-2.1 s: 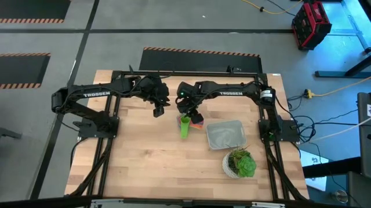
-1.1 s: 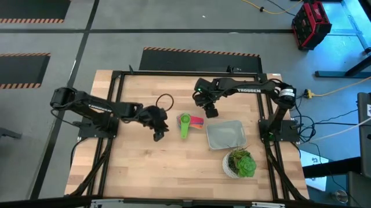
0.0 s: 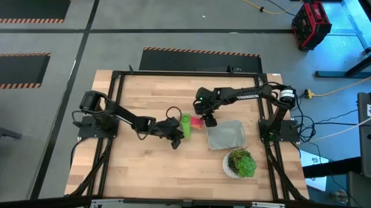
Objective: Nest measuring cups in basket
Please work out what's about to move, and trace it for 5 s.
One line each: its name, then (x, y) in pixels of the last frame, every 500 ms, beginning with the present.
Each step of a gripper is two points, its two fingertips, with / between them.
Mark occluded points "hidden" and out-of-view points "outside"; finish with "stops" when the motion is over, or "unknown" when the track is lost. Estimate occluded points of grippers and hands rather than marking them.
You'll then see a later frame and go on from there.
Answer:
robot's left gripper: (184, 134)/(185, 137) (195, 129)/(197, 132) (195, 129)/(197, 132) (195, 129)/(197, 132) (195, 133)/(196, 136) stops
robot's right gripper: (200, 119)/(199, 114) (199, 125)/(197, 120) (199, 121)/(197, 116) (199, 116)/(197, 111) (197, 115)/(195, 110) (197, 116)/(195, 109) (197, 113)/(196, 100) (202, 113)/(201, 100) (216, 105)/(214, 94) (218, 94)/(215, 88) (212, 99)/(208, 96)

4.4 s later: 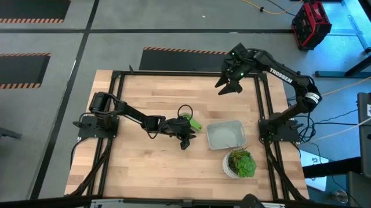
robot's left gripper: (195, 133)/(196, 136) (195, 133)/(196, 136) (193, 131)/(193, 135) (183, 130)/(183, 134) (181, 133)/(180, 138) stops
robot's right gripper: (219, 94)/(215, 88) (213, 98)/(209, 95) (205, 109)/(201, 106) (202, 114)/(198, 111) (199, 119)/(196, 116) (198, 125)/(195, 124) (194, 128)/(191, 126) (192, 128)/(190, 126) (192, 130)/(190, 128) (192, 130)/(190, 128) (191, 134)/(190, 132)

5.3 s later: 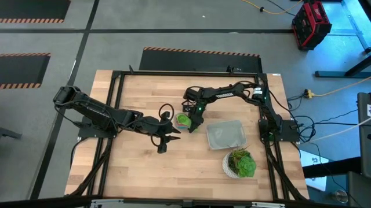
green measuring cup: (187, 122) (187, 122) (186, 122) (185, 122) (185, 123) (184, 124) (183, 124) (184, 125) (184, 126) (186, 118) (191, 108)
stack of multicolored measuring cups: (185, 122) (184, 122) (184, 123) (184, 123) (184, 123) (183, 124) (183, 124) (184, 125) (184, 125) (186, 119) (191, 109)
robot's right gripper: (190, 134)/(188, 132) (190, 134)/(188, 131) (189, 134)/(188, 132) (189, 133)/(188, 132) (189, 133)/(188, 132) (189, 133)/(188, 132) (189, 133)/(189, 132) (190, 133)/(189, 133) (191, 133)/(190, 133) (192, 126)/(190, 126) (197, 116)/(195, 116)

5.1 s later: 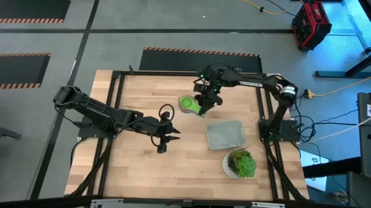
green measuring cup: (192, 106) (202, 106) (212, 110) (218, 115) (223, 125) (227, 134) (226, 135) (225, 135) (225, 136) (223, 136) (222, 137)
stack of multicolored measuring cups: (192, 107) (201, 106) (211, 110) (217, 116) (222, 127) (225, 135) (224, 136) (224, 136) (224, 138) stops
robot's right gripper: (199, 115)/(197, 115) (209, 115)/(207, 114) (222, 119)/(219, 119) (228, 124)/(224, 124) (233, 133)/(231, 133) (236, 141)/(233, 141) (235, 142)/(232, 142) (235, 142)/(231, 142) (234, 144)/(231, 144) (230, 142)/(228, 142) (229, 144)/(228, 144)

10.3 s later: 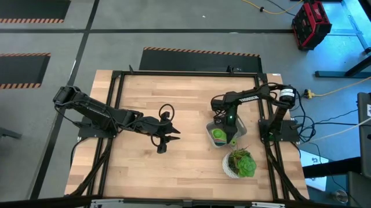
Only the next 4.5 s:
robot's left gripper: (180, 133)/(180, 138) (180, 133)/(180, 138) (180, 133)/(180, 138) (180, 133)/(180, 138) (180, 133)/(180, 138) (181, 131)/(181, 136) (179, 119)/(178, 124) (164, 108)/(163, 113) (147, 111)/(146, 116) (143, 112)/(143, 116)
robot's right gripper: (228, 143)/(227, 140) (230, 141)/(230, 137) (234, 138)/(232, 133) (239, 130)/(233, 122) (238, 120)/(232, 109) (237, 103)/(235, 92) (248, 102)/(247, 97) (252, 106)/(251, 102) (248, 110)/(247, 107) (239, 114)/(238, 110)

